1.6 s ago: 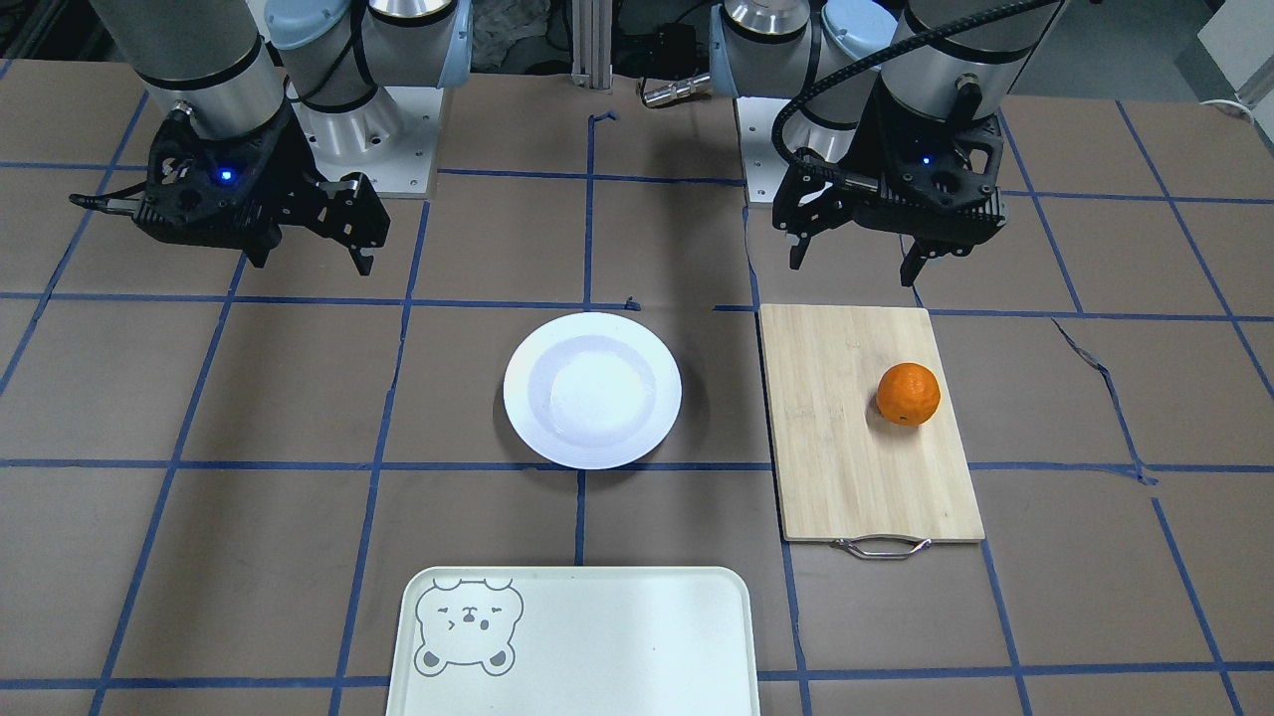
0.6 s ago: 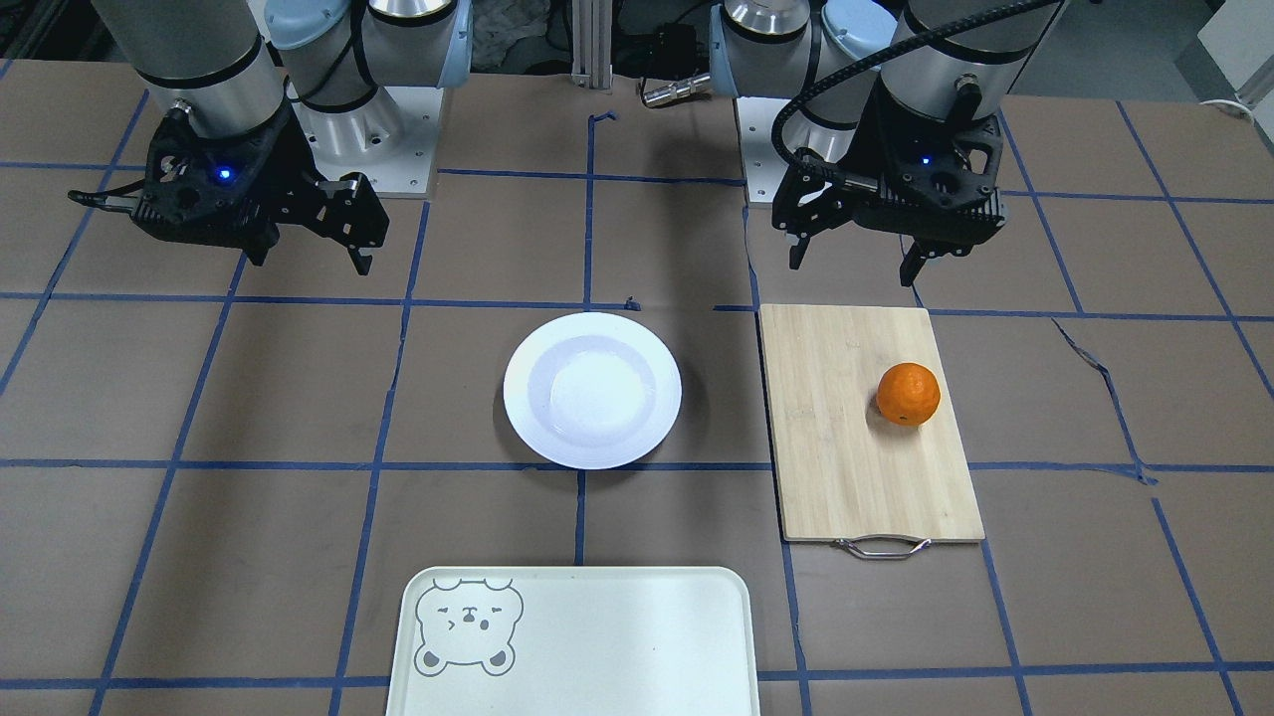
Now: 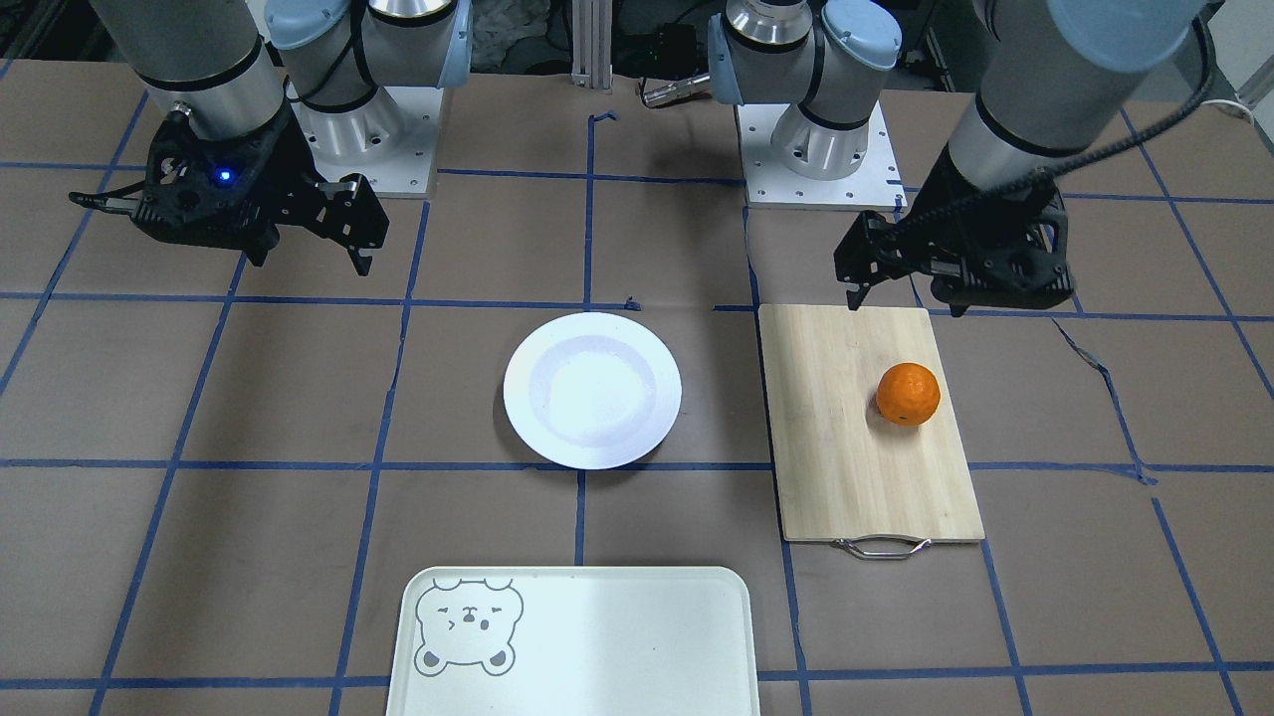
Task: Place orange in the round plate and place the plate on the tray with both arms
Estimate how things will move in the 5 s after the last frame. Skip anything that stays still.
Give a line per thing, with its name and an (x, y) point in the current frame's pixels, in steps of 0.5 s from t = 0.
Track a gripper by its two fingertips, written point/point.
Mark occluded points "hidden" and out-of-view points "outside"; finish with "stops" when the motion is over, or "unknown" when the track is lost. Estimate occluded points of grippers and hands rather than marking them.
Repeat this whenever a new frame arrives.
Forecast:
orange: (908, 394) (903, 395) (898, 395) (885, 397) (833, 404) (759, 407) (648, 390) (581, 380) (560, 389) (561, 378) (561, 378)
robot's left gripper: (948, 307)/(854, 301) (975, 358)/(894, 352) (942, 389)/(872, 376) (926, 393)/(876, 383) (916, 402)/(865, 394) (783, 402)/(731, 396) (656, 384)/(607, 374) (616, 376)/(568, 367) (645, 369)/(573, 358) (746, 313)/(659, 307) (879, 310)/(783, 298)
robot's right gripper: (364, 271)/(269, 262) (364, 271)/(269, 262) (364, 271)/(269, 262) (364, 271)/(269, 262) (363, 272)/(268, 263) (359, 277)/(264, 268) (358, 279)/(262, 270) (354, 283)/(260, 273) (357, 291)/(263, 281) (385, 335)/(298, 333) (447, 399)/(375, 405)

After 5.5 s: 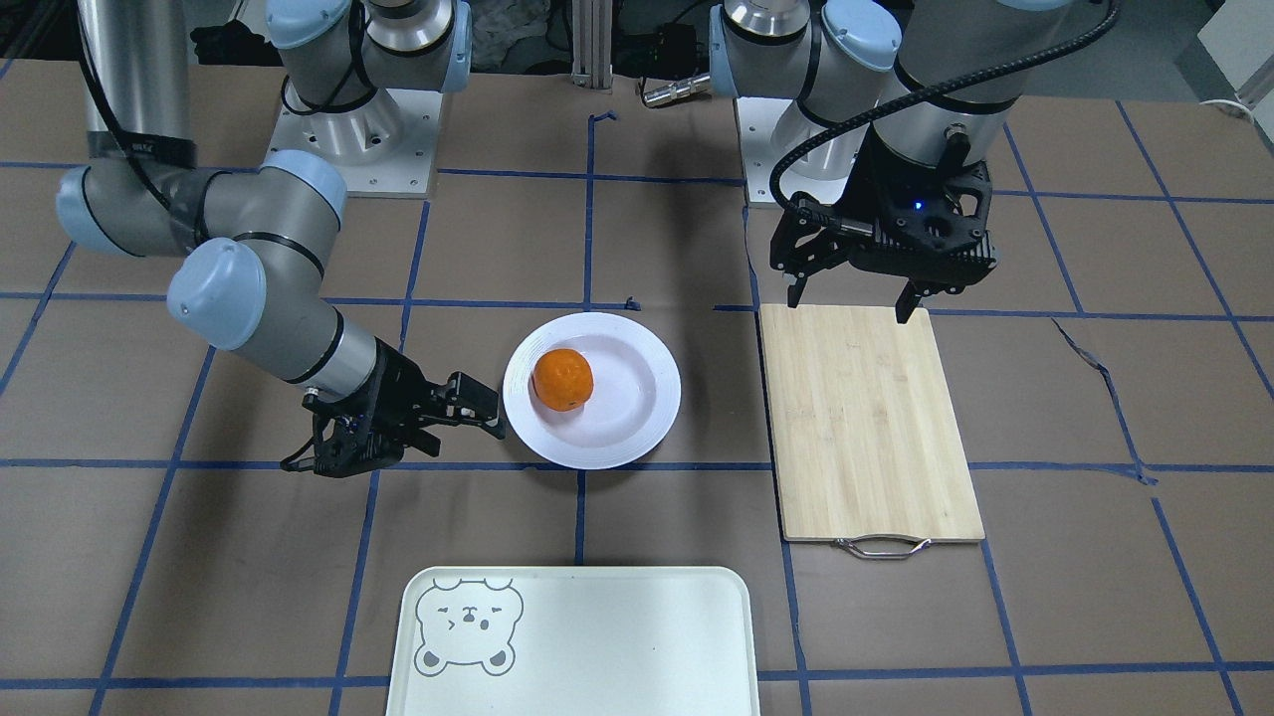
orange: (561, 378) (561, 378) (561, 378) (561, 378) (561, 378) (577, 396) (611, 433) (626, 423) (625, 475) (619, 572) (614, 639)
white round plate: (591, 390) (591, 390) (591, 390) (591, 390) (591, 390) (592, 397) (595, 412) (593, 429) (587, 486) (580, 565) (575, 621)
robot's right gripper: (501, 432)/(440, 447) (547, 439)/(490, 460) (564, 424)/(510, 446) (565, 420)/(512, 442) (568, 419)/(518, 441) (557, 428)/(537, 436) (549, 436)/(544, 438) (545, 454)/(541, 456) (525, 493)/(521, 495) (515, 588)/(510, 590) (511, 673)/(507, 674)

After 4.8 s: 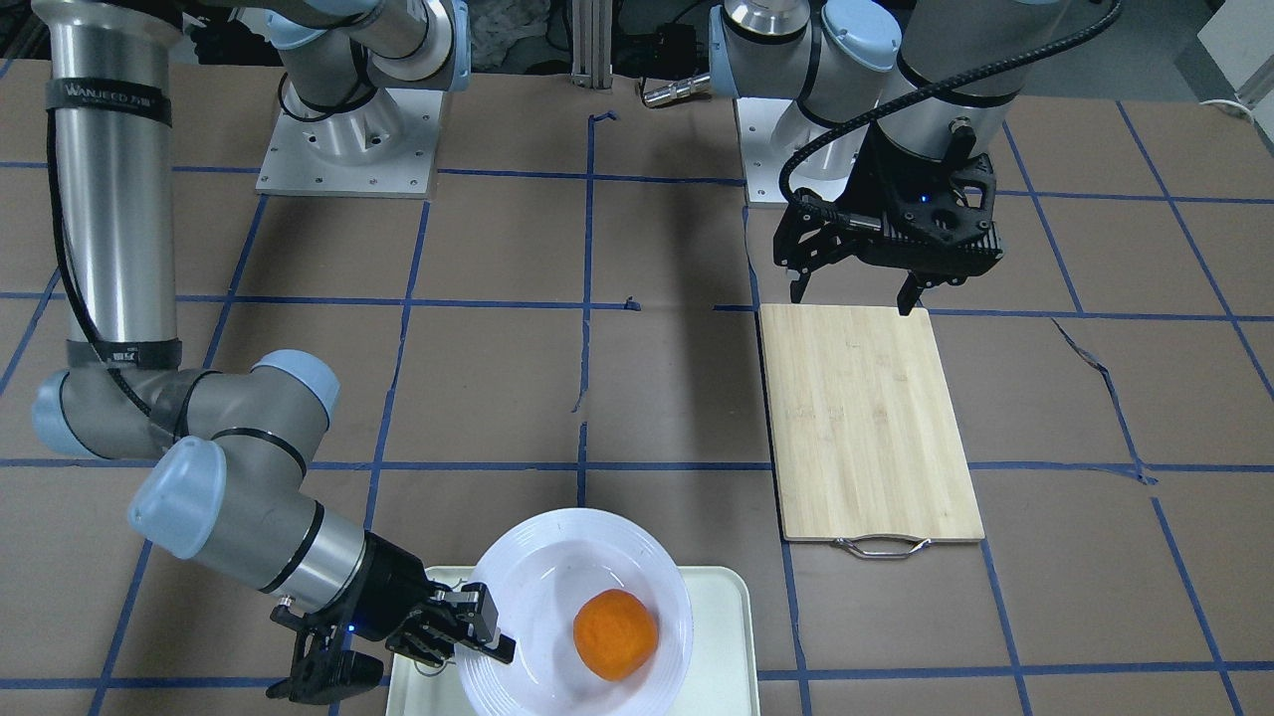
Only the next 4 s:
orange: (615, 632) (613, 650) (611, 666) stops
white round plate: (575, 615) (574, 632) (573, 648) stops
robot's right gripper: (512, 651)/(508, 652) (511, 690)/(507, 692) (512, 690)/(508, 691) (508, 692)/(484, 698) (490, 667)/(424, 670) (442, 586)/(368, 576) (402, 513)/(322, 498) (376, 475)/(292, 458) (335, 441)/(243, 419)

